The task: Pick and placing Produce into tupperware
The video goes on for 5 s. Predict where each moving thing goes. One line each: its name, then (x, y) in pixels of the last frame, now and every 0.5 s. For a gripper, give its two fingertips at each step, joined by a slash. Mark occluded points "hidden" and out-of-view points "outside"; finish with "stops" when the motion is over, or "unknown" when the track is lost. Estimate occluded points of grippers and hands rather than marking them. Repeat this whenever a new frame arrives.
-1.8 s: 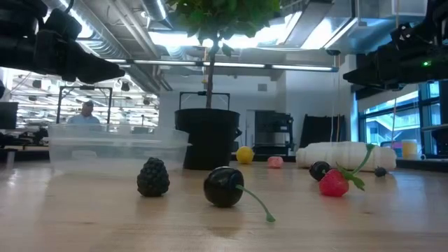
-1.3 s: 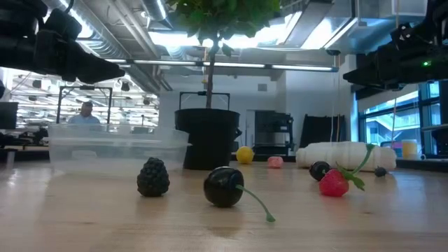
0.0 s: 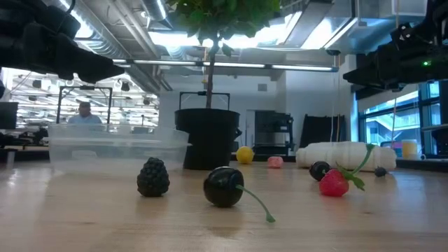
robot's left gripper: (123, 72)/(112, 66) (122, 68)/(106, 58) (125, 42)/(110, 25) (104, 39)/(93, 19) (44, 58)/(34, 43) (3, 58)/(13, 52) outside outside outside outside outside

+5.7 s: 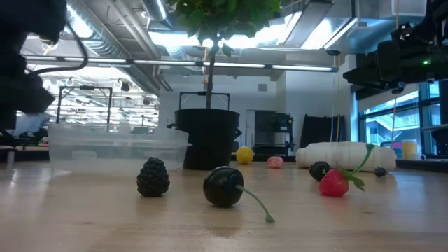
yellow lemon: hidden (36, 109) (106, 93) (127, 121) (119, 138) (116, 141) (113, 145) (116, 148) (116, 149) (114, 150) (109, 150)
robot's left gripper: outside outside/(16, 114) (123, 102)/(137, 96) (125, 137)/(137, 135) (121, 148)/(133, 150) (112, 154)/(122, 157) (114, 154)/(124, 156) (114, 154)/(124, 156) (110, 155)/(122, 157) (113, 125)/(124, 120) (86, 81)/(86, 59)

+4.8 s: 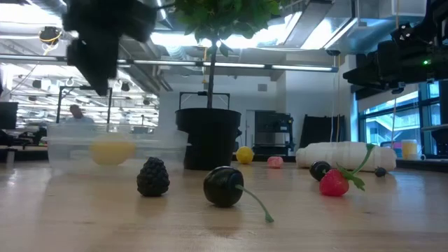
yellow lemon: (112, 150) (102, 150) stops
robot's left gripper: (104, 93)/(110, 78) (52, 72)/(35, 40) outside outside outside outside outside outside outside outside outside

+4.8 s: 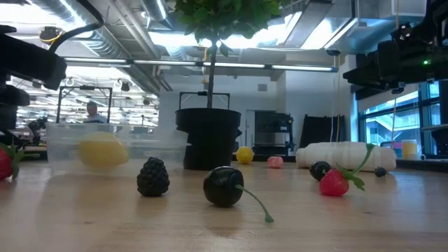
red strawberry with green stem: (3, 163) (3, 163) (3, 163) (4, 163) (5, 163) (5, 163) (5, 163) (4, 163) (4, 163) (2, 161) (0, 137)
robot's left gripper: outside outside outside outside outside outside outside (8, 175)/(7, 182) (4, 176)/(3, 182) outside outside

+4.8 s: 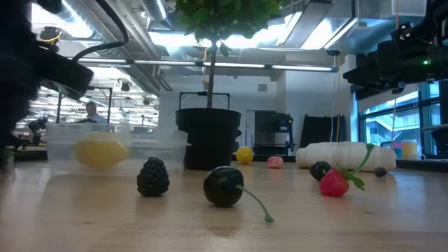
red strawberry with green stem: (1, 155) (0, 111) (87, 102) (137, 112) (123, 138) (121, 151) stops
robot's left gripper: outside outside (97, 109)/(100, 109) (140, 124)/(143, 122) (127, 148)/(130, 148) (124, 149)/(128, 148) (120, 124)/(123, 120) (37, 107)/(35, 88) outside outside outside

